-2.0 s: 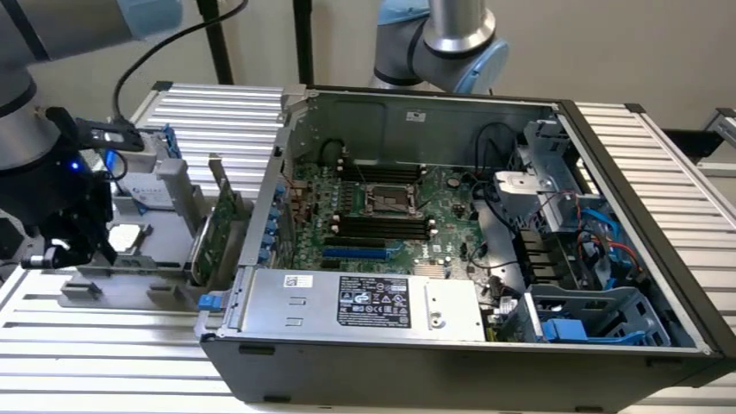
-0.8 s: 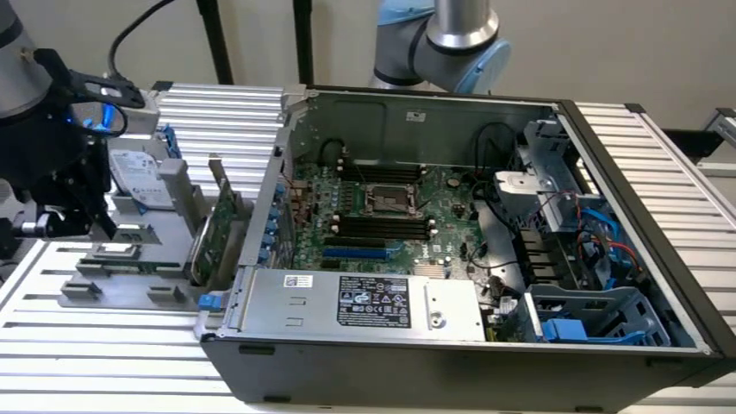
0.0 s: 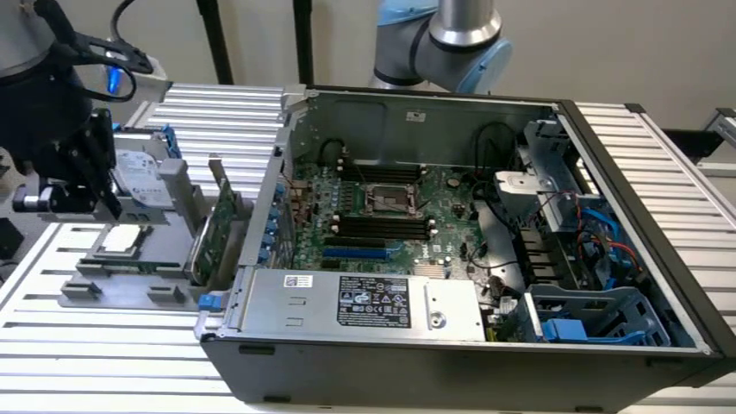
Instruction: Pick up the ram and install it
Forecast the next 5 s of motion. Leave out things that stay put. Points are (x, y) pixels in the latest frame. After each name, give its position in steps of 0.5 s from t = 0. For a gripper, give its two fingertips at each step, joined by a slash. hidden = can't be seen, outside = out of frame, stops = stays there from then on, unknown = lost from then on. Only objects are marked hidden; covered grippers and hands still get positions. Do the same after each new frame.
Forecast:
green RAM stick: (105, 213) (107, 195) (116, 186) (134, 180) (158, 178) (183, 178) (208, 178) (227, 179) (249, 179) (272, 179) (296, 180)
gripper: (111, 212)/(111, 212) (116, 197)/(116, 197) (131, 183)/(131, 183) (150, 175)/(150, 175) (173, 174)/(173, 174) (195, 175)/(195, 175) (218, 176)/(218, 176) (240, 177)/(240, 177) (262, 177)/(262, 177) (284, 178)/(284, 178) (307, 181)/(307, 181)

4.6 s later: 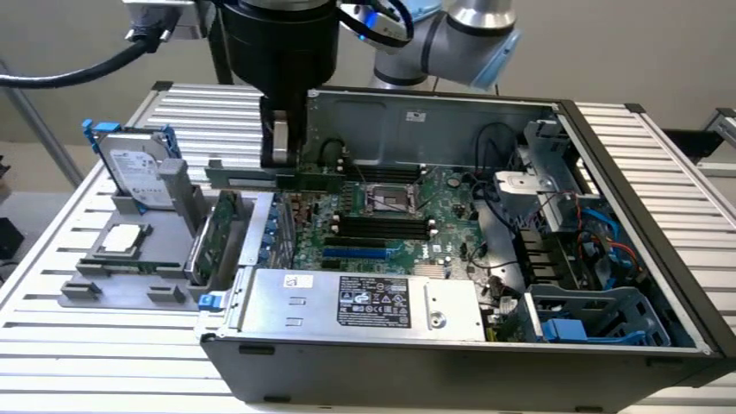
green RAM stick: (276, 179) (301, 180) (325, 181) (350, 182) (358, 179) (367, 176) (376, 174) (385, 171) (390, 171) stops
gripper: (289, 179)/(289, 179) (311, 181)/(311, 181) (334, 182)/(334, 182) (355, 182)/(355, 182) (371, 181)/(371, 181) (381, 179)/(381, 179) (390, 177)/(390, 177) (394, 174)/(394, 174) (398, 172)/(398, 172) (399, 176)/(399, 176) (401, 178)/(401, 178)

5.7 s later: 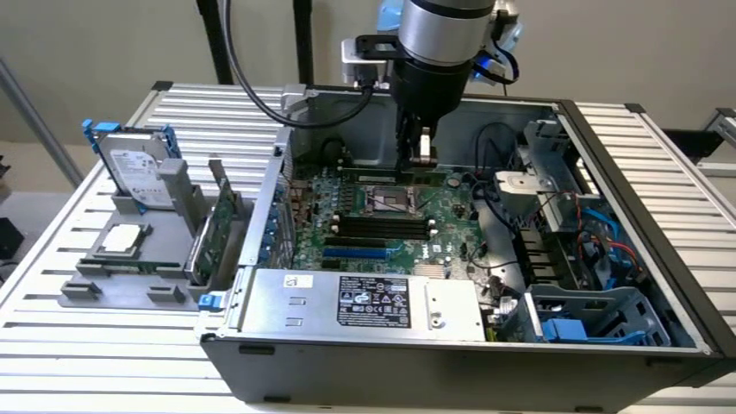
green RAM stick: (392, 177) (392, 177) (392, 179) (390, 182) (389, 186) (389, 188) (389, 189) (389, 191) (388, 193) (387, 197) (386, 202)
gripper: (401, 180)/(401, 180) (401, 180)/(401, 180) (401, 180)/(401, 180) (401, 182)/(401, 182) (400, 188)/(400, 188) (398, 194)/(398, 194) (397, 196)/(397, 196) (396, 195)/(396, 195) (395, 196)/(395, 196) (394, 201)/(394, 201) (392, 206)/(392, 206)

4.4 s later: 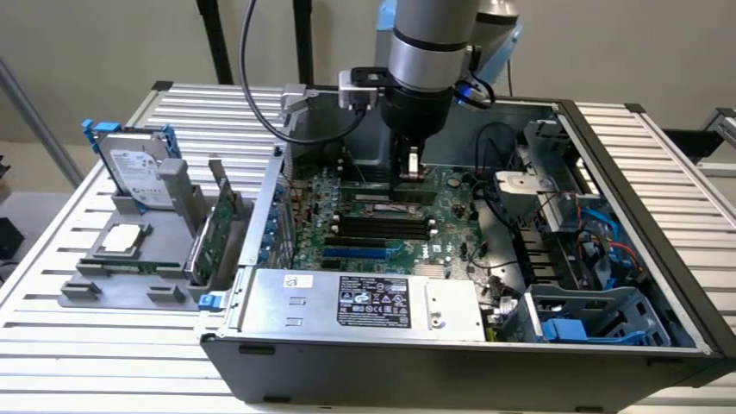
green RAM stick: (388, 195) (386, 201) (385, 206) (385, 210) (384, 213) (384, 217) (384, 219) stops
gripper: (395, 200)/(395, 200) (393, 205)/(393, 205) (392, 211)/(392, 211) (391, 217)/(391, 217) (391, 219)/(391, 219) (391, 221)/(391, 221) (391, 222)/(391, 222) stops

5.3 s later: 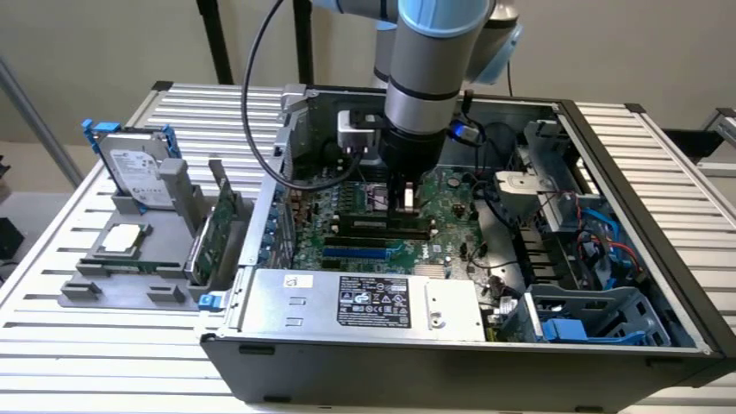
gripper: (392, 228)/(392, 228) (392, 228)/(392, 228) (392, 229)/(392, 229) (391, 230)/(391, 230) (391, 230)/(391, 230) (391, 231)/(391, 231) (390, 203)/(396, 246) (391, 195)/(397, 238) (391, 218)/(391, 218) stops

